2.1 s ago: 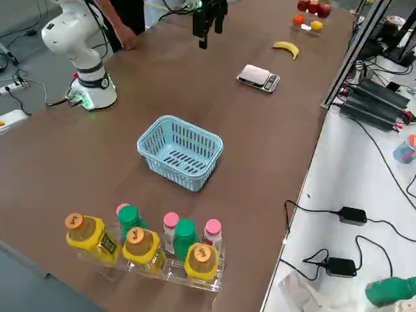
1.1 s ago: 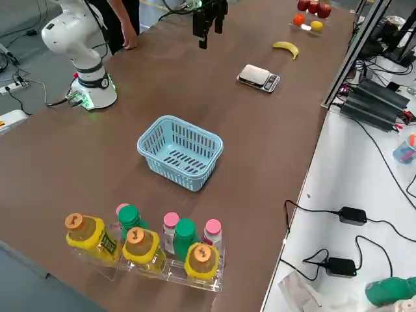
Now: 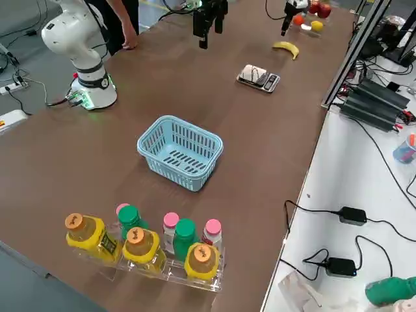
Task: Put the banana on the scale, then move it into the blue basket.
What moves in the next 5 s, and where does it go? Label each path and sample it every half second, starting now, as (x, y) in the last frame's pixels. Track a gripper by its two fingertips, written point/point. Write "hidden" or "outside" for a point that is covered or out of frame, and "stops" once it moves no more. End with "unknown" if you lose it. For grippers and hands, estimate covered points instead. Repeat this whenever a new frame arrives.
yellow banana: (287, 48) (288, 48) (288, 48) (291, 39) (288, 36) (274, 52) (262, 65) (259, 68) (256, 70) stops
left gripper: (203, 48)/(218, 33) (204, 49)/(219, 34) (205, 50)/(220, 35) (205, 51)/(221, 35) (205, 51)/(221, 36) (205, 52)/(221, 36) (206, 52)/(221, 36) (209, 51)/(223, 35) (212, 50)/(224, 34) (222, 52)/(231, 39) (257, 68)/(261, 63)
right gripper: (283, 36)/(286, 30) (284, 41)/(287, 36) (284, 47)/(287, 41) (287, 40)/(290, 35) (284, 37)/(287, 32) (270, 53)/(273, 48) (260, 64)/(262, 58) (268, 53)/(267, 47) (275, 43)/(271, 36) (281, 34)/(275, 27) outside

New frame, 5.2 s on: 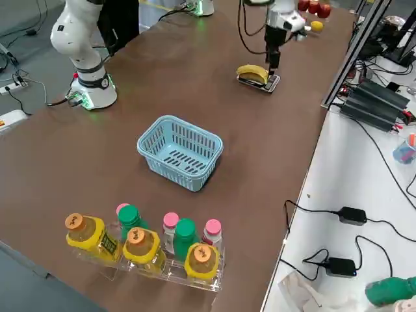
yellow banana: (254, 72) (254, 72) (254, 72) (254, 72) (256, 72) (263, 71) (250, 83) (212, 111) (195, 129) (178, 148) (183, 153)
left gripper: (271, 75)/(272, 72) (267, 70)/(267, 66) (262, 65)/(263, 59) (257, 71)/(258, 65) (256, 74)/(257, 68) (263, 73)/(264, 67) (249, 85)/(251, 78) (212, 112)/(215, 104) (199, 127)/(202, 119) (185, 143)/(189, 134) (206, 121)/(204, 114)

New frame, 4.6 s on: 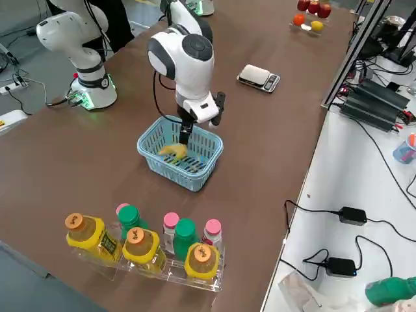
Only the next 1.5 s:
yellow banana: (174, 151) (185, 153) (189, 152) (191, 151)
left gripper: (183, 146)/(187, 137) (211, 115)/(208, 109) (207, 73)/(214, 61) (204, 48)/(217, 32)

